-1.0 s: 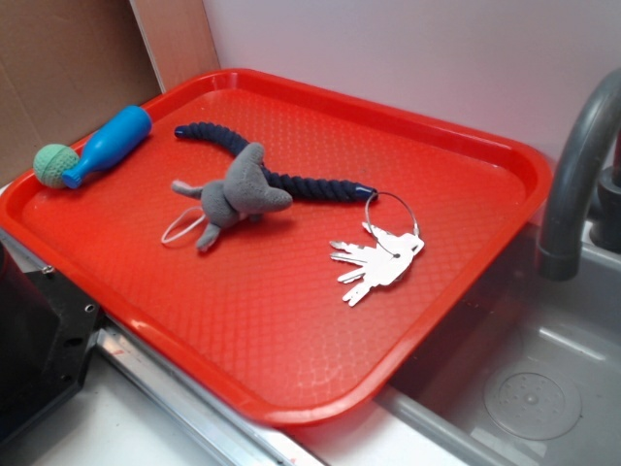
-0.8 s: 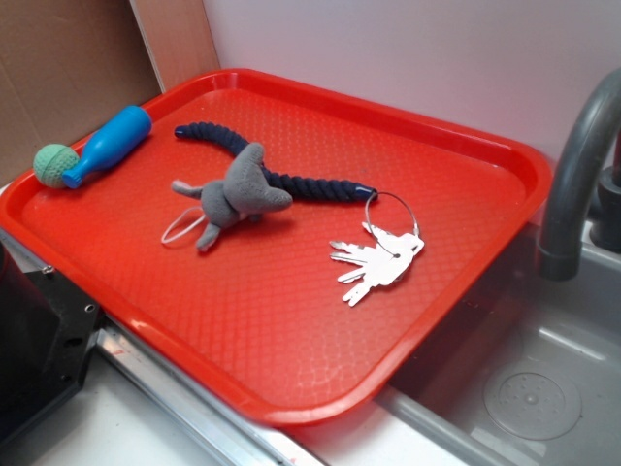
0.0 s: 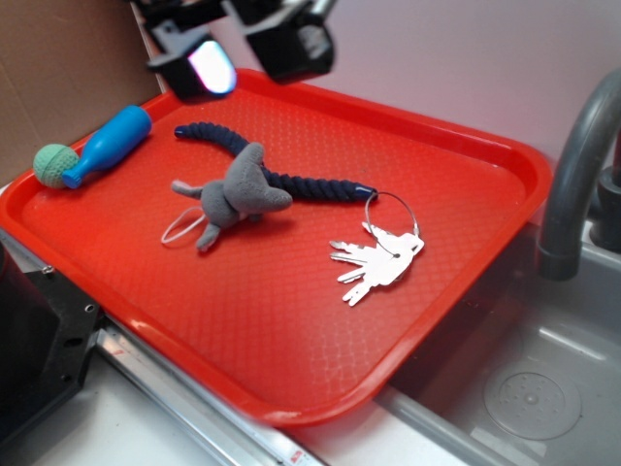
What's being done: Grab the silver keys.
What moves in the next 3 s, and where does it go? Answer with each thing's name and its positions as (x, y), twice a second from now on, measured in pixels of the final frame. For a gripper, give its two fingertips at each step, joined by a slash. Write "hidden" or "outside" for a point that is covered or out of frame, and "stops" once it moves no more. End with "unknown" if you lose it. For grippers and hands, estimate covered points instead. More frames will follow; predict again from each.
silver keys on wire ring: (382, 254) (382, 254) (382, 254) (383, 256) (377, 250) (319, 185) (205, 66)
robot's right gripper: (232, 97)/(310, 74) (264, 101)/(340, 76) (317, 179)/(385, 154) (378, 221)/(445, 205) (414, 233)/(448, 228) (333, 137)/(353, 136) outside

